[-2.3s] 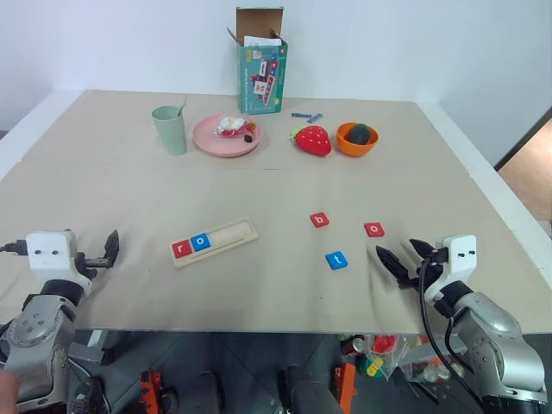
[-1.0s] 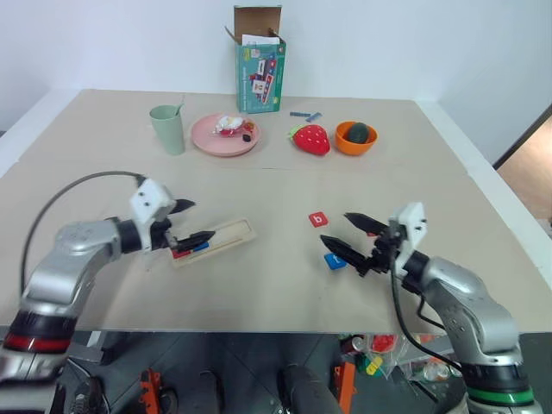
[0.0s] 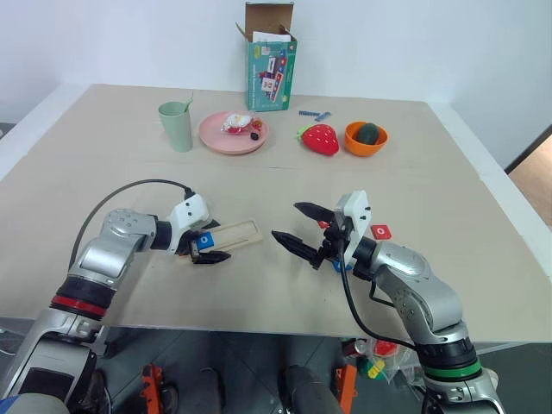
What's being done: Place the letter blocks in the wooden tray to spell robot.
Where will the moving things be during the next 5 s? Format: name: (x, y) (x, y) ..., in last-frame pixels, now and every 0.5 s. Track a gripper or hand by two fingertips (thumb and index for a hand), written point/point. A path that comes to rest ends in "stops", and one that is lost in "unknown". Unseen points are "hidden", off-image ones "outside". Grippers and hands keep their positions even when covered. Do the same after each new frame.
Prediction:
wooden tray: (218, 241) (217, 240) (222, 243) (247, 246) (268, 247) stops
red letter r block: (186, 247) (185, 246) (190, 246) (217, 243) (239, 240) stops
blue letter o block: (204, 241) (203, 240) (208, 241) (235, 242) (255, 241) stops
red letter b block: (325, 221) (323, 219) (324, 220) (323, 221) (322, 221) (322, 221) (322, 221) (322, 221) (322, 220) (341, 218) (363, 238)
left gripper: (231, 256)/(220, 224) (230, 253)/(218, 224) (235, 253)/(224, 226) (257, 258)/(252, 229) (275, 260)/(274, 230) (279, 262)/(279, 229) (268, 249)/(266, 215) (262, 241)/(249, 208) (266, 244)/(245, 212) (273, 251)/(252, 217) (278, 259)/(258, 224)
right gripper: (271, 231)/(293, 204) (268, 247)/(287, 214) (273, 248)/(291, 215) (287, 243)/(307, 212) (296, 242)/(318, 212) (297, 242)/(320, 212) (299, 225)/(324, 200) (304, 216)/(331, 199) (311, 218)/(334, 208) (332, 220)/(350, 213) (352, 239)/(372, 234)

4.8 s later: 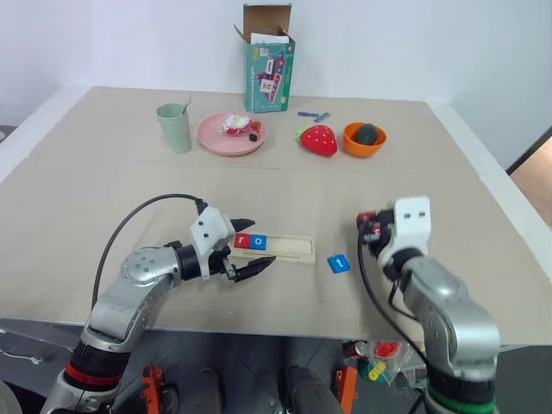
red letter b block: (367, 217) (362, 245) (361, 256) (362, 257) (363, 257) (360, 253) (343, 247) (311, 243) (279, 240) (273, 239) (273, 239)
white handheld controller: hidden hidden hidden (19, 281) (40, 266) (36, 249) (19, 241) hidden hidden hidden hidden
left gripper: (276, 256)/(255, 223) (283, 265)/(265, 229) (291, 276)/(275, 236) (295, 277)/(280, 236) (298, 278)/(282, 237) (294, 277)/(277, 238) (284, 272)/(266, 235) (267, 264)/(246, 231) (251, 255)/(227, 226) stops
right gripper: (358, 219)/(377, 215) (351, 244)/(372, 240) (349, 253)/(371, 249) (346, 257)/(364, 232) (352, 272)/(351, 236) (355, 264)/(353, 238) (340, 256)/(339, 238) (306, 252)/(307, 235) (272, 248)/(275, 231) (266, 247)/(270, 230) (267, 247)/(270, 230)
human hand on the left: outside outside outside (4, 267)/(40, 259) (21, 276)/(72, 248) (17, 257)/(65, 233) (2, 233)/(36, 224) outside outside outside outside

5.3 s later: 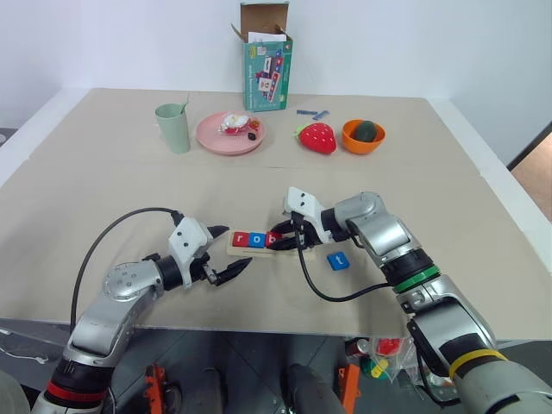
red letter o block: hidden hidden hidden (376, 228) (376, 227) (376, 227) (335, 224) (332, 228) (330, 231) stops
white handheld controller: hidden hidden hidden hidden hidden hidden hidden hidden hidden (40, 241) (53, 242)
left gripper: (253, 257)/(229, 228) (253, 259)/(230, 229) (254, 260)/(231, 230) (266, 271)/(246, 235) (271, 279)/(252, 241) (273, 279)/(254, 241) (275, 279)/(258, 242) (274, 280)/(257, 243) (273, 280)/(256, 243) (276, 284)/(260, 246) (275, 285)/(259, 247)
right gripper: (267, 247)/(271, 229) (266, 246)/(270, 224) (265, 246)/(271, 216) (322, 219)/(354, 202) (358, 226)/(391, 218) (364, 224)/(386, 221) (323, 223)/(346, 218) (327, 207)/(358, 198) (331, 192)/(371, 178) (325, 232)/(336, 206) (323, 243)/(327, 218)
human hand on the left: outside outside outside outside (9, 273)/(20, 300) (8, 277)/(19, 305) outside outside outside (4, 258)/(49, 232) (19, 256)/(84, 226)

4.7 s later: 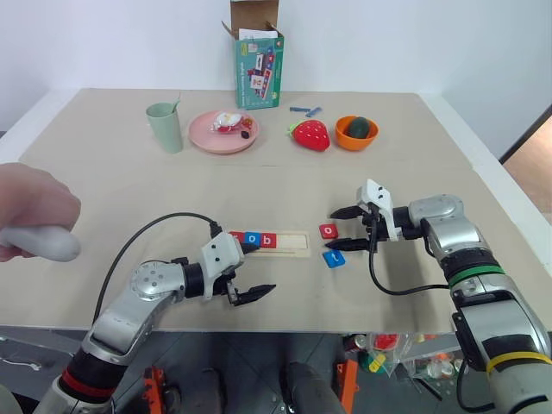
red letter r block: (235, 239) (235, 239) (235, 239) (235, 239) (235, 239) (235, 239) (235, 239) (235, 239) (235, 239) (236, 244) (241, 254)
red letter o block: (329, 231) (327, 231) (323, 228) (315, 228) (314, 231) (290, 232) (285, 238) (284, 238) (284, 239) (283, 238) (285, 234)
blue letter t block: (334, 258) (332, 249) (330, 243) (327, 248) (322, 256) stops
white handheld controller: (40, 241) (55, 243) (42, 249) (20, 258) (15, 256) hidden hidden hidden hidden hidden hidden
left gripper: (276, 285)/(260, 248) (275, 285)/(259, 247) (274, 284)/(258, 247) (275, 284)/(259, 247) (275, 285)/(259, 247) (274, 284)/(257, 247) (274, 282)/(255, 245) (274, 272)/(253, 237) (273, 265)/(251, 232) stops
right gripper: (325, 245)/(329, 216) (322, 241)/(326, 220) (323, 236)/(326, 221) (314, 237)/(317, 221) (313, 240)/(317, 224) (290, 241)/(292, 224) (284, 247)/(287, 230) (283, 247)/(286, 229) (282, 248)/(285, 230) (281, 248)/(284, 227) (283, 243)/(287, 210)
human hand on the left: (5, 257)/(71, 228) (22, 256)/(86, 227) (11, 259)/(70, 233) (2, 255)/(37, 239) (1, 254)/(24, 238) outside outside outside outside outside outside

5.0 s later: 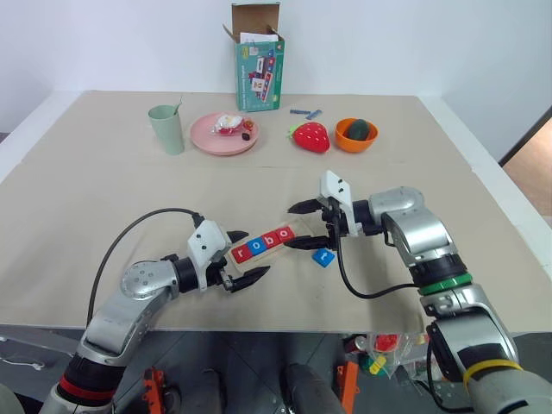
left gripper: (271, 267)/(249, 234) (273, 270)/(253, 236) (273, 271)/(253, 236) (272, 271)/(252, 237) (272, 272)/(252, 238) (273, 273)/(252, 239) (273, 273)/(253, 240) (274, 274)/(254, 240) (274, 267)/(252, 235) (269, 248)/(244, 221) (267, 247)/(242, 221)
right gripper: (283, 243)/(287, 210) (296, 239)/(303, 220) (291, 236)/(292, 232) (288, 240)/(289, 237) (288, 235)/(290, 232) (291, 230)/(292, 227) (292, 226)/(293, 223) (291, 228)/(293, 225) (286, 220)/(287, 216) (274, 204)/(275, 201) (278, 211)/(280, 207)

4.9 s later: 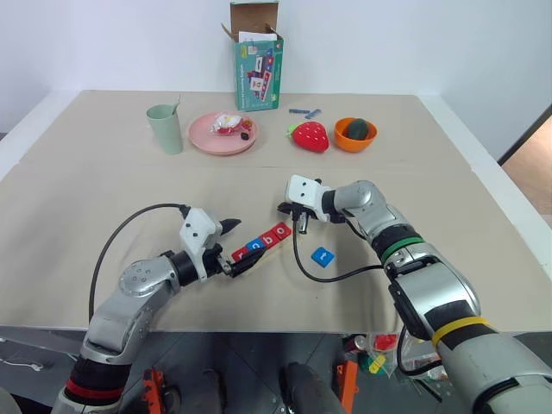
red letter r block: (241, 255) (234, 244) (233, 240) (233, 235) stops
blue letter o block: (255, 247) (250, 241) (249, 238) stops
blue letter t block: (323, 256) (323, 256) (323, 256) (323, 256) (323, 256) (324, 257) (324, 257) (318, 239) (307, 233) (298, 238) (296, 238)
left gripper: (267, 247)/(241, 221) (270, 250)/(245, 223) (271, 252)/(246, 224) (271, 254)/(247, 226) (273, 259)/(249, 229) (276, 263)/(254, 231) (279, 267)/(258, 233) (280, 269)/(259, 235) (278, 269)/(257, 236) stops
right gripper: (277, 210)/(279, 206) (283, 216)/(284, 212) (286, 217)/(287, 214) (289, 219)/(291, 216) (300, 216)/(304, 210) (304, 242)/(316, 228) (308, 268)/(329, 245) (307, 248)/(321, 230) (301, 241)/(309, 225) (293, 247)/(298, 230) (290, 247)/(295, 230)

